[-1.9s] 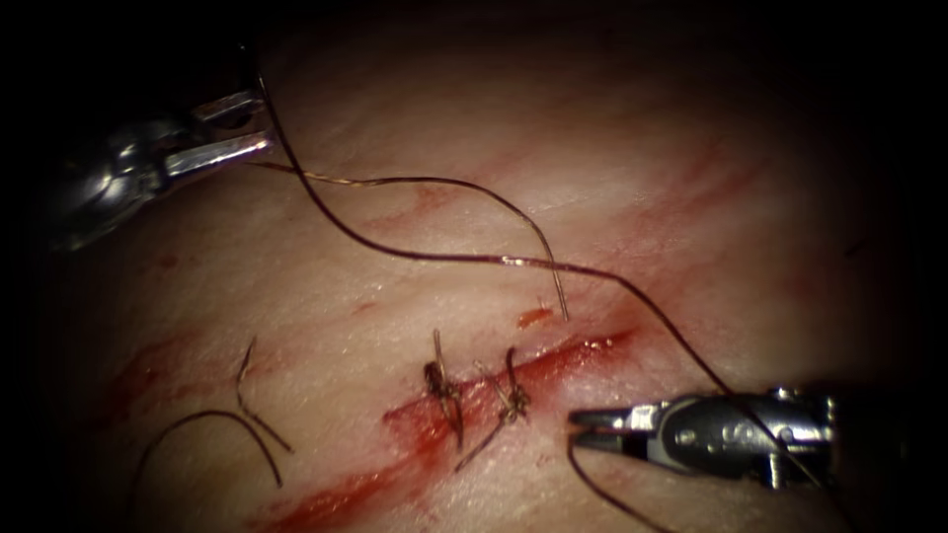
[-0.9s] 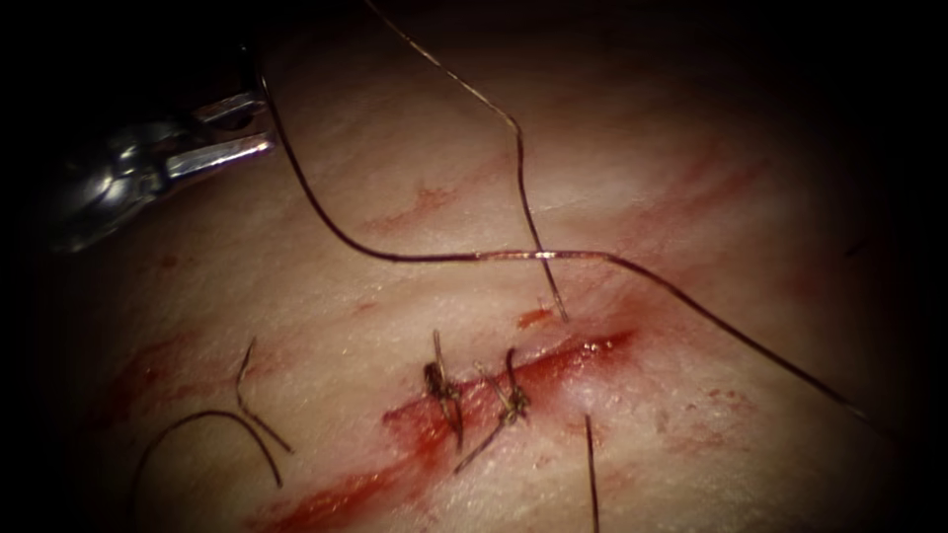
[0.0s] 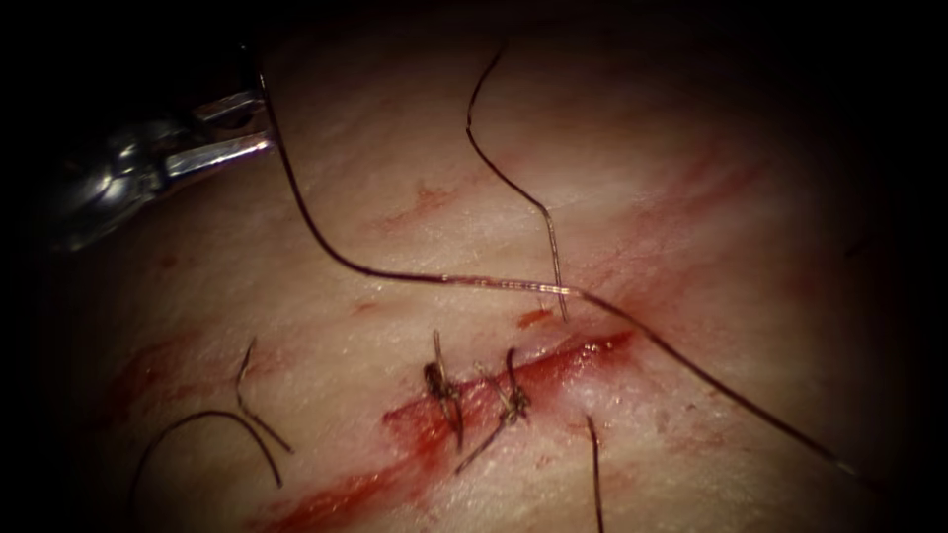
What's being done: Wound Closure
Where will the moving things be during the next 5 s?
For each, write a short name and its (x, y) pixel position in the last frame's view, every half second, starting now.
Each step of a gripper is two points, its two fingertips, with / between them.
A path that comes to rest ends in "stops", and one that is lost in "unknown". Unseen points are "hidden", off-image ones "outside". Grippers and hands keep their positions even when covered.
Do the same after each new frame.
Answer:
curved suture needle: (225, 93) (228, 93) (229, 93) (226, 93) (225, 93) (230, 97) (236, 102) (241, 105) stops
brown suture thread: (560, 284) (580, 226) (585, 206) (585, 197) (585, 193) (590, 205) (598, 232) (606, 262) (590, 217) (580, 185) (582, 180)
left gripper: (259, 95)/(271, 141) (262, 95)/(274, 141) (265, 96)/(276, 142) (260, 96)/(272, 142) (259, 96)/(271, 142) (266, 102)/(278, 147) (275, 110)/(287, 152) (283, 113)/(294, 155) (285, 113)/(297, 155) stops
right gripper: outside outside (745, 392)/(742, 480) (622, 376)/(620, 457) (565, 381)/(563, 461) (568, 437)/(567, 489) (588, 504)/(588, 520) outside (758, 435)/(758, 523) (683, 416)/(684, 499) (584, 396)/(586, 463)

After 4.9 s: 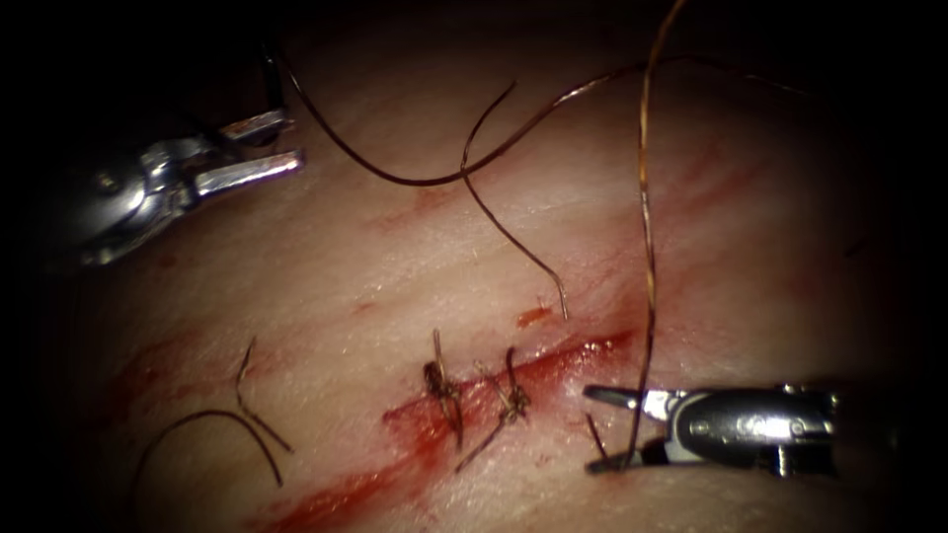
brown suture thread: (582, 184) (581, 164) (589, 186) (603, 205) (627, 210) (652, 225) stops
right gripper: (584, 391)/(585, 468) (586, 414)/(588, 444) (589, 476)/(591, 493) (600, 489)/(603, 531) (644, 417)/(647, 497) (701, 367)/(705, 444) (689, 384)/(694, 464) (678, 377)/(679, 458) (666, 370)/(663, 453) (649, 366)/(644, 450) (613, 378)/(610, 456)

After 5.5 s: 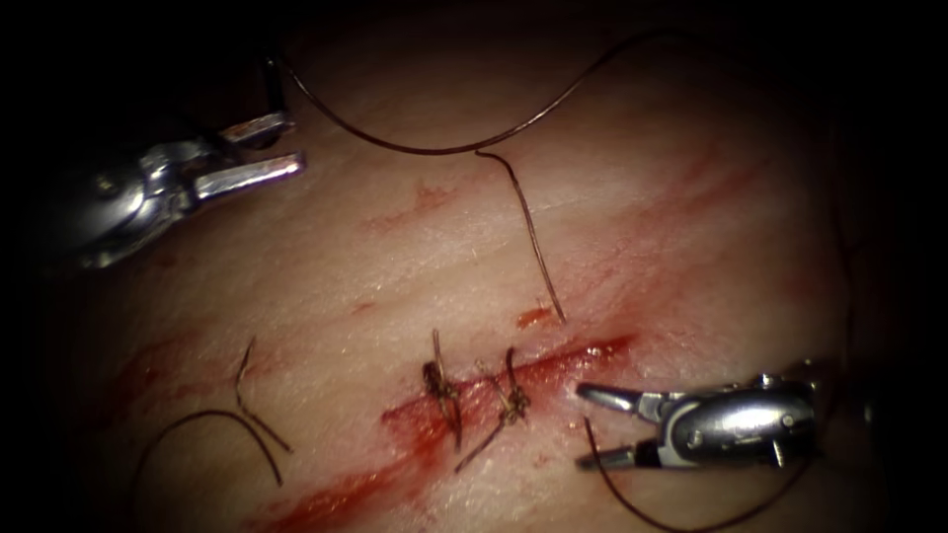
curved suture needle: (247, 111) (247, 111) (247, 111) (247, 111) (247, 111) (247, 132) (235, 133) (377, 278) (477, 379) stops
brown suture thread: (647, 230) (632, 219) (616, 208) (604, 198) (594, 187) (633, 223) (639, 235) (681, 317) (715, 377) stops
left gripper: (292, 120)/(304, 163) (292, 120)/(304, 163) (292, 120)/(304, 163) (292, 120)/(304, 163) (293, 120)/(305, 163) (293, 143)/(306, 188) (280, 139)/(293, 179) (252, 111)/(292, 205) (334, 154)/(387, 302) (508, 249)/(545, 402) (740, 359)/(738, 441)
right gripper: (578, 389)/(576, 462) (576, 438)/(576, 488) (574, 487)/(575, 515) (570, 487)/(572, 507) (564, 456)/(567, 475) (593, 448)/(598, 507) (649, 434)/(653, 513) (671, 421)/(673, 500) (658, 418)/(660, 497) (647, 418)/(650, 496) (646, 419)/(649, 496)

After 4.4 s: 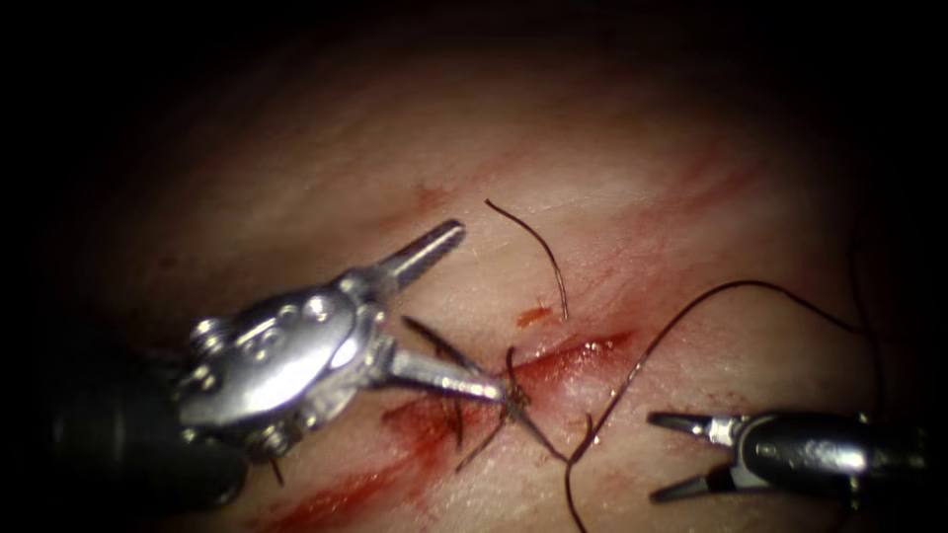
curved suture needle: (477, 379) (477, 379) hidden (477, 381) (476, 383) (476, 386) (476, 386) (476, 387) (477, 388) (476, 385) (470, 326)
brown suture thread: (717, 379) (717, 379) (717, 379) (717, 379) (714, 379) (713, 379) (713, 379) (712, 379) (710, 379) (711, 370) (716, 318)
left gripper: (462, 227)/(507, 394) (694, 337)/(699, 433) (848, 367)/(847, 398) (897, 341)/(903, 347) (911, 336)/(918, 342) (871, 325)/(878, 334) (703, 339)/(728, 394) (601, 333)/(618, 416) (522, 321)/(524, 423) (465, 320)/(456, 420) (481, 317)/(478, 348)
right gripper: (647, 417)/(650, 496) (646, 419)/(649, 496) (641, 420)/(643, 497) (629, 422)/(629, 499) (612, 427)/(614, 504) (608, 429)/(609, 506) (605, 431)/(606, 506) stops

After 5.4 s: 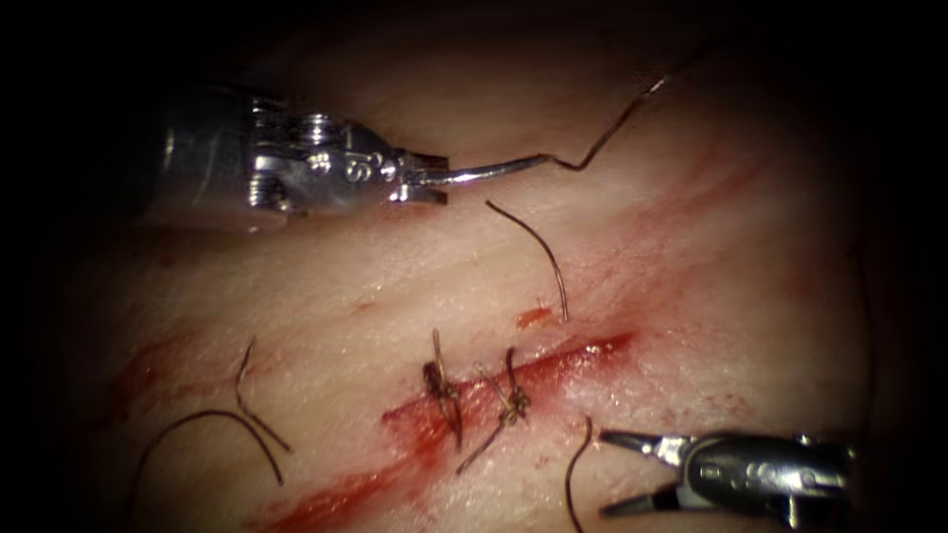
curved suture needle: (452, 167) (454, 152) (457, 137) (459, 124) (459, 124) (461, 124) (462, 123) (465, 120) (465, 120) hidden hidden
brown suture thread: (711, 265) (703, 273) (695, 282) (689, 289) (689, 289) (693, 289) (698, 289) (702, 289) (702, 289) (691, 284) (655, 259)
left gripper: (449, 163)/(447, 198) (472, 127)/(478, 160) (495, 92)/(509, 121) (504, 59)/(523, 85) (454, 37)/(474, 57) (580, 145)/(593, 159) (749, 286)/(754, 293) (787, 277)/(791, 283) (857, 265)/(860, 272) (875, 248)/(876, 255) (809, 188)/(808, 194)
right gripper: (598, 437)/(600, 511) (592, 440)/(593, 515) (585, 444)/(586, 519) (579, 447)/(580, 523) (578, 447)/(578, 523) (576, 448)/(576, 523) (573, 449)/(575, 524) (570, 450)/(572, 526) (569, 452)/(570, 527) (568, 452)/(568, 527) (560, 451)/(561, 527)

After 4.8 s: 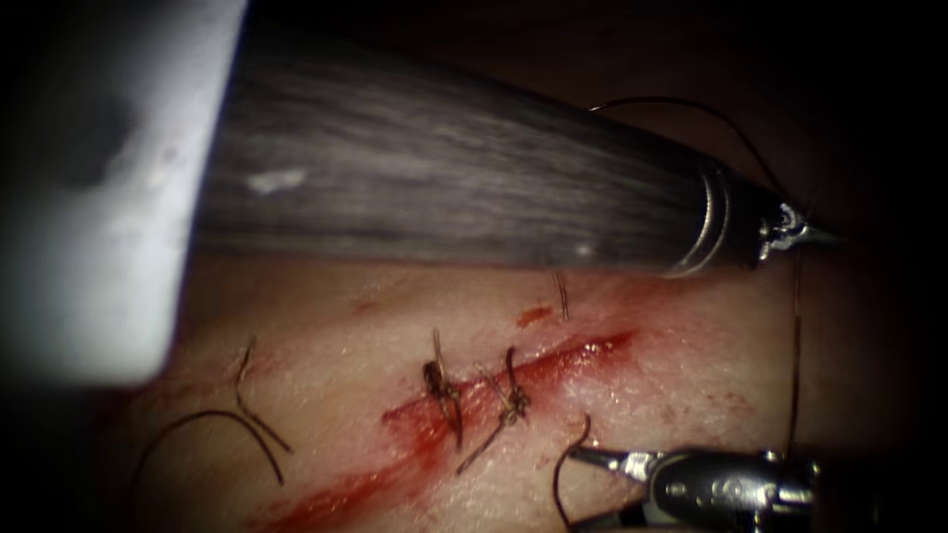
curved suture needle: hidden (430, 142) (340, 174) (338, 176) (330, 177) (291, 204) (283, 209) (277, 209) (275, 211) (289, 237) (317, 247)
brown suture thread: (675, 277) (623, 231) (595, 210) (568, 208) (561, 204) (527, 190) (515, 243) (541, 258) (572, 271) (585, 213) (561, 210)
left gripper: (852, 237)/(852, 243) (745, 114)/(743, 120) (687, 93)/(685, 99) (653, 84)/(652, 92) (638, 105)/(638, 114) (534, 198)/(535, 208) (489, 327)/(491, 340) (495, 392)/(495, 407) (564, 417)/(564, 432) (671, 283)/(673, 303) (629, 189)/(629, 204)
right gripper: (567, 452)/(567, 527) (550, 449)/(552, 526) (571, 427)/(572, 510) (609, 376)/(606, 460) (542, 327)/(532, 412) (538, 303)/(517, 386) (560, 278)/(526, 356) (545, 269)/(511, 346) (527, 278)/(493, 355) (499, 302)/(465, 373) (474, 308)/(440, 386)

